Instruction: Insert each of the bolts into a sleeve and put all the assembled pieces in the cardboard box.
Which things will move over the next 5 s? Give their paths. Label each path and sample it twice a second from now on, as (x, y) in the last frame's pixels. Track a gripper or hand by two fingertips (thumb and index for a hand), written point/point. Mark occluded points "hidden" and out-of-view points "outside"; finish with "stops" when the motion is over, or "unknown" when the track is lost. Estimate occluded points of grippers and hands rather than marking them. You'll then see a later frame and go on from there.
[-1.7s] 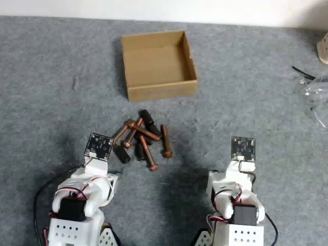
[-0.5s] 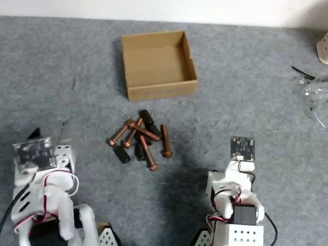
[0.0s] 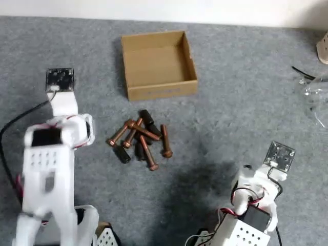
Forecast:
left gripper: (66, 129)/(87, 127) (71, 136)/(93, 131) (75, 139)/(98, 133) (73, 138)/(96, 131) (67, 139)/(87, 130) (59, 139)/(78, 128) (53, 140)/(71, 126) (53, 138)/(71, 125) (53, 138)/(71, 125) (53, 138)/(71, 125) (56, 137)/(75, 125)
right gripper: (258, 172)/(247, 166) (229, 159)/(212, 157) (192, 147)/(172, 150) (156, 145)/(138, 155) (141, 153)/(124, 165) (130, 155)/(114, 167) (123, 156)/(107, 168) (126, 152)/(110, 165) (126, 152)/(111, 164) (127, 151)/(116, 157) (133, 144)/(123, 150)

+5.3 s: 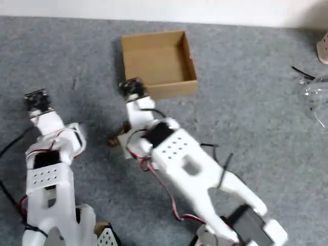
black sleeve: hidden (153, 131) (175, 135) (194, 137) (199, 137) (200, 137) stops
left gripper: (61, 134)/(81, 125) (83, 131)/(106, 128) (96, 133)/(119, 133) (108, 132)/(131, 133) (116, 119)/(143, 113) (127, 123)/(149, 114) (133, 130)/(149, 121) (133, 131)/(148, 121) (133, 131)/(146, 122) (133, 130)/(143, 122) (133, 130)/(141, 124)
right gripper: (143, 134)/(133, 138) (159, 131)/(149, 135) (181, 136)/(170, 139) (200, 140)/(188, 142) (204, 141)/(193, 141) (206, 141)/(194, 141) (206, 140)/(195, 140) stops

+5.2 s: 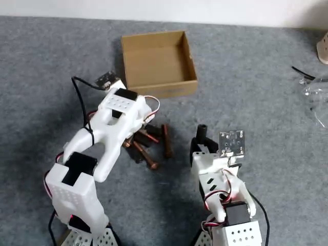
black sleeve: (201, 135) (201, 135) (201, 135) (201, 135) (201, 135) (201, 135) (190, 132) (168, 137) (155, 142) stops
copper bolt: (143, 131) (141, 133) (138, 133) (132, 135) (125, 131) (120, 124) (117, 117) (119, 110) (128, 111) (139, 121) (141, 125)
black sleeve: (142, 140) (140, 142) (138, 145) stops
left gripper: (133, 130)/(140, 124) (133, 129)/(138, 124) (130, 127)/(136, 123) (124, 127)/(131, 124) (119, 124)/(126, 121) (114, 119)/(122, 117) (108, 114)/(118, 110) (109, 107)/(119, 101) (117, 108)/(127, 103) (129, 116)/(138, 112) (132, 120)/(141, 116)
right gripper: (207, 138)/(195, 138) (207, 138)/(195, 138) (207, 138)/(195, 138) (207, 138)/(195, 138) (207, 138)/(195, 138) (206, 138)/(195, 138) (196, 135)/(185, 137) (174, 138)/(163, 142) (161, 141)/(150, 147) stops

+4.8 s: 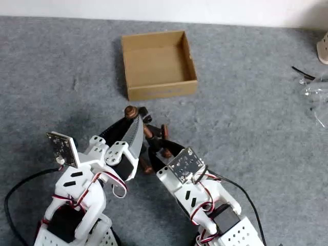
black sleeve: (154, 142) (154, 143) (155, 143) (155, 143) (155, 143) (159, 142) (166, 137) (168, 132) (174, 126) (178, 123) (174, 106)
copper bolt: (140, 124) (144, 129) (152, 137) (152, 137) (153, 139) (159, 142) (166, 137) (169, 132) (174, 127) (179, 124) (175, 107)
left gripper: (130, 118)/(139, 114) (135, 123)/(144, 120) (142, 131)/(152, 128) (142, 131)/(158, 130) (133, 129)/(175, 136) (112, 117)/(147, 112) (102, 112)/(122, 107) (85, 105)/(88, 105) (86, 108)/(89, 108) (85, 105)/(88, 105) (85, 105)/(88, 105)
right gripper: (160, 141)/(150, 147) (160, 141)/(150, 148) (160, 141)/(150, 148) (160, 141)/(150, 148) (161, 141)/(151, 147) (165, 139)/(154, 145) (172, 134)/(161, 140) (174, 129)/(163, 135) (180, 124)/(169, 130) (184, 121)/(173, 127) (180, 107)/(170, 112)

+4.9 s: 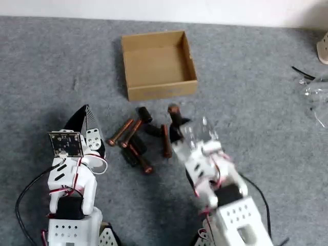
black sleeve: (176, 118) (169, 65) (174, 50) (175, 64) (175, 73) (175, 73) hidden hidden hidden hidden hidden
copper bolt: (177, 119) (169, 67) (175, 52) (175, 66) (176, 74) (176, 74) hidden hidden hidden hidden hidden
right gripper: (182, 119)/(172, 124) (176, 68)/(166, 72) (181, 52)/(172, 55) (181, 65)/(172, 69) (180, 72)/(172, 76) (181, 73)/(170, 78) (184, 68)/(168, 73) (186, 57)/(169, 62) (178, 59)/(160, 65) (162, 71)/(141, 80) (156, 90)/(137, 101)
human hand: outside outside (229, 244)/(246, 233) (222, 245)/(234, 237) (218, 245)/(227, 239) (209, 244)/(227, 237) (216, 243)/(241, 235) (247, 245)/(260, 239) outside outside outside

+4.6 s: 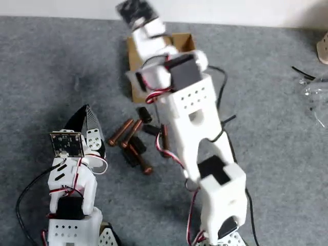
black sleeve: (152, 131) hidden hidden hidden hidden hidden hidden hidden (187, 130) (198, 142) (196, 146)
left gripper: (85, 105)/(88, 105) (85, 105)/(88, 105) (85, 105)/(88, 105) (85, 105)/(88, 105) (85, 105)/(88, 105) (85, 105)/(88, 105) (85, 105)/(88, 105) (85, 105)/(88, 105) (86, 105)/(89, 105) (94, 106)/(97, 106) (105, 111)/(108, 112)
right gripper: (156, 77)/(135, 87) (156, 95)/(138, 107) (155, 113)/(140, 126) (154, 124)/(142, 137) (154, 125)/(144, 137) (155, 125)/(148, 136) (159, 123)/(153, 132) (173, 112)/(166, 120) (191, 127)/(183, 135) (201, 137)/(192, 145) (199, 142)/(190, 149)

